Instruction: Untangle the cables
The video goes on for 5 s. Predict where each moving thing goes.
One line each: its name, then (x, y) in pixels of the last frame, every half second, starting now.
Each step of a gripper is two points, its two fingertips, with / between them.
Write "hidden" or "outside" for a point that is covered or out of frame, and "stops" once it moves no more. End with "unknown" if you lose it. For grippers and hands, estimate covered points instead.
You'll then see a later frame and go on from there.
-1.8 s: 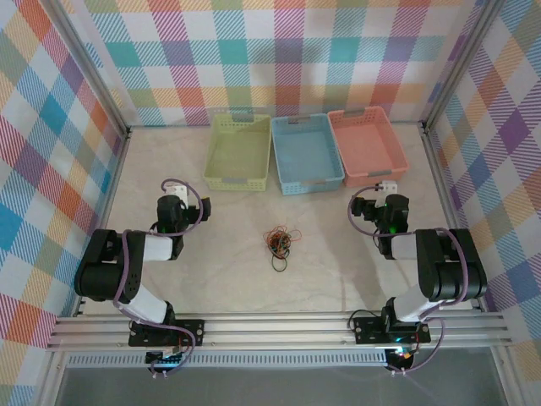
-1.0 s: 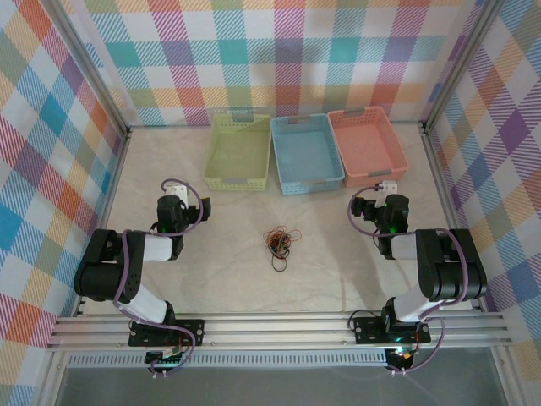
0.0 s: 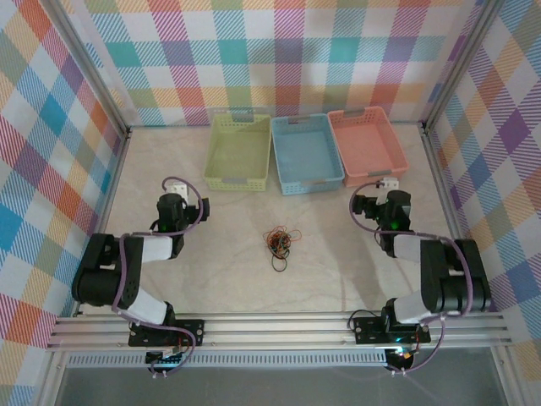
blue plastic basket: (307, 154) (307, 154) (304, 153) (300, 152) (296, 151) stops
pink plastic basket: (368, 145) (368, 145) (366, 147) (363, 150) stops
thin orange cable: (280, 238) (280, 238) (280, 238) (280, 238) (280, 238) (279, 237) (277, 236) (276, 234) (275, 230) stops
black cable: (279, 251) (279, 251) (279, 251) (279, 251) (279, 251) (276, 250) (273, 248) (269, 244) (266, 237) (266, 234) (268, 233)
multicoloured cable bundle: (281, 241) (281, 241) (281, 241) (281, 241) (281, 241) (280, 240) (279, 239) (277, 237) (277, 232) (277, 230) (279, 228)
robot's left gripper: (174, 201)/(202, 199) (168, 168)/(197, 158) (196, 202)/(219, 188) (194, 208)/(218, 193) (192, 205)/(217, 194) (190, 216)/(215, 207) (196, 219)/(217, 210) (236, 235)/(254, 229) (255, 237)/(270, 234) (264, 231)/(276, 229) (270, 233)/(270, 233)
robot's right gripper: (359, 194)/(387, 195) (364, 156)/(389, 162) (340, 156)/(361, 162) (310, 163)/(331, 165) (316, 163)/(339, 162) (276, 231)/(282, 219) (277, 236)/(278, 236) (276, 228)/(276, 227) (276, 220)/(276, 220) (280, 219)/(280, 218) (280, 217)/(281, 217)

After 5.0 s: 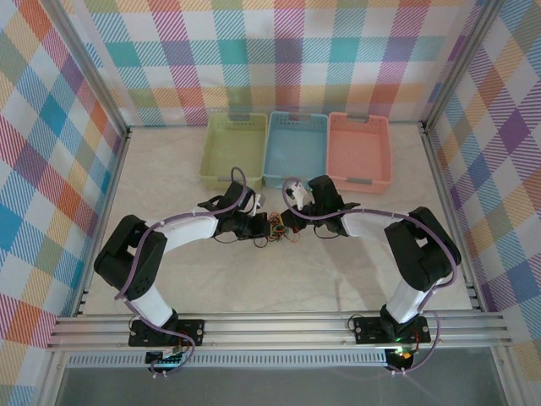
thin orange cable: (275, 227) (275, 224) (262, 221) (249, 214) (237, 211) (229, 211) (232, 212) (245, 217) (263, 222) (268, 227) (267, 229)
black cable: (268, 233) (270, 228) (266, 220) (269, 212) (277, 209) (280, 209) (280, 209) (278, 215) stops
multicoloured cable bundle: (279, 228) (280, 225) (279, 222) (283, 218) (290, 214) stops
robot's left gripper: (270, 233)/(270, 233) (265, 229)/(265, 229) (240, 221)/(240, 221) (209, 215)/(209, 215) (199, 215)/(199, 215) (179, 218)/(179, 217) (183, 219)/(184, 219) (214, 218)/(214, 218) (243, 224)/(243, 224) (256, 231)/(256, 231) (246, 232)/(246, 232)
robot's right gripper: (280, 217)/(281, 217) (287, 214)/(288, 214) (294, 211)/(294, 211) (300, 208)/(301, 208) (310, 204)/(310, 204) (315, 204)/(315, 204) (314, 204)/(314, 204) (295, 206)/(305, 201) (263, 233)/(270, 217) (262, 233)/(265, 222) (260, 239)/(263, 227)

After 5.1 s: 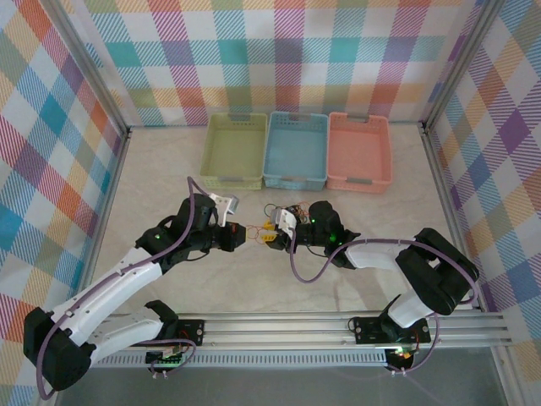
robot's left gripper: (247, 233)/(247, 233) (236, 233)/(259, 234) (230, 233)/(248, 221) (243, 223)/(255, 209) (255, 216)/(263, 206) (258, 209)/(258, 209) (228, 201)/(228, 201) (221, 209)/(221, 209) (207, 218)/(225, 206) (232, 216)/(252, 212) (252, 226)/(266, 226)
robot's right gripper: (261, 237)/(263, 228) (265, 225)/(265, 225) (272, 217)/(273, 216) (270, 218)/(271, 218) (270, 220)/(270, 219) (270, 220)/(270, 219) (274, 218)/(274, 217) (271, 216)/(272, 215) (270, 217)/(270, 217) (268, 221)/(268, 221) (267, 223)/(268, 222)

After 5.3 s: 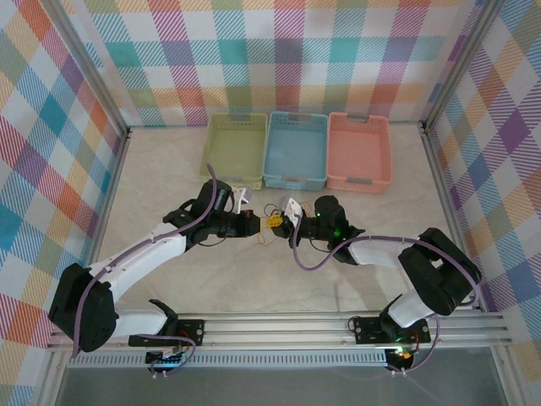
thin orange cable: (266, 228) (267, 223) (267, 218) (262, 214) (251, 209) (244, 207) (238, 206) (230, 204) (219, 200) (225, 213) (233, 228)
multicoloured cable bundle: (292, 217) (292, 217) (290, 218) (284, 224) (278, 231) (279, 229) stops
robot's left gripper: (261, 226)/(261, 226) (267, 222)/(267, 222) (261, 216)/(262, 216) (249, 207)/(249, 208) (233, 199)/(233, 199) (217, 192)/(217, 192) (218, 192)/(218, 192) (207, 195)/(207, 195) (175, 190)/(175, 190) (186, 184)/(186, 184) (201, 229)/(212, 227)
robot's right gripper: (267, 223)/(268, 222) (265, 228)/(269, 217) (266, 226)/(271, 214) (270, 219)/(271, 216) (271, 219)/(272, 217) (272, 219)/(273, 217) (274, 213)/(275, 212) (280, 211)/(282, 209) stops

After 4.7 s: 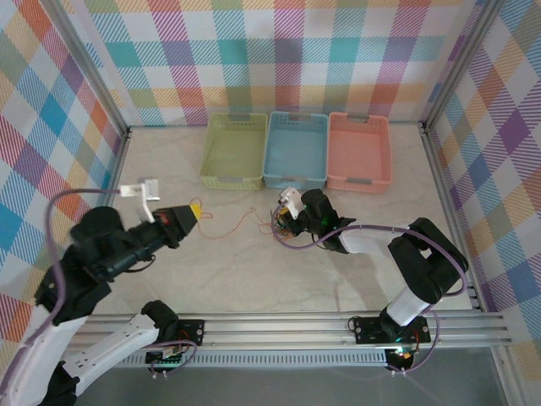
thin orange cable: (232, 222) (233, 231) (234, 239) (234, 241) stops
black cable: (283, 221) (283, 221) (283, 221) (283, 221) (283, 221) (283, 221) (283, 221) (283, 221) (283, 221) (281, 221) (263, 219)
multicoloured cable bundle: (281, 227) (281, 227) (281, 227) (281, 228) (281, 228) (281, 228) (281, 228) (281, 228) (281, 228) (281, 228) (265, 227)
robot's left gripper: (201, 205)/(201, 205) (188, 233)/(218, 227) (227, 225)/(247, 219) (255, 216)/(270, 210) (265, 208)/(277, 205) (270, 214)/(280, 211) (265, 209)/(277, 205) (269, 218)/(279, 215) (273, 220)/(276, 220) (273, 220)/(273, 220) (268, 208)/(268, 208)

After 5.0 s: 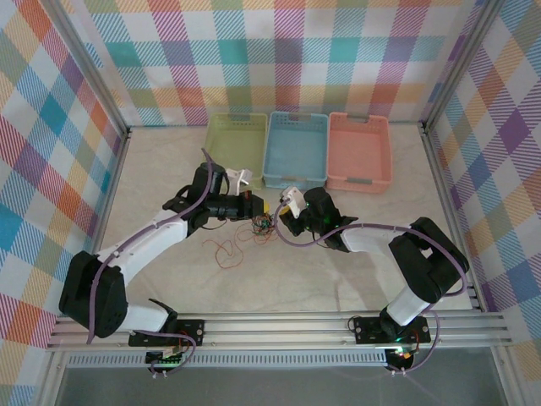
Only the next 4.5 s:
thin orange cable: (235, 244) (237, 245) (238, 246) (254, 240) (265, 230) (245, 211) (240, 182) (229, 149) (219, 109) (228, 115)
multicoloured cable bundle: (265, 227) (269, 231) (274, 236) (277, 233) (280, 229) stops
robot's left gripper: (268, 208)/(268, 208) (268, 213)/(268, 213) (275, 219)/(275, 219) (278, 216)/(278, 216) (265, 194)/(265, 194) (243, 176)/(243, 176) (232, 164)/(232, 164) (218, 101)/(218, 101) (202, 47)/(202, 47) (215, 47)/(216, 47)
robot's right gripper: (282, 213)/(284, 211) (272, 219)/(276, 212) (272, 218)/(275, 213) (273, 216)/(275, 213) (274, 218)/(277, 215) stops

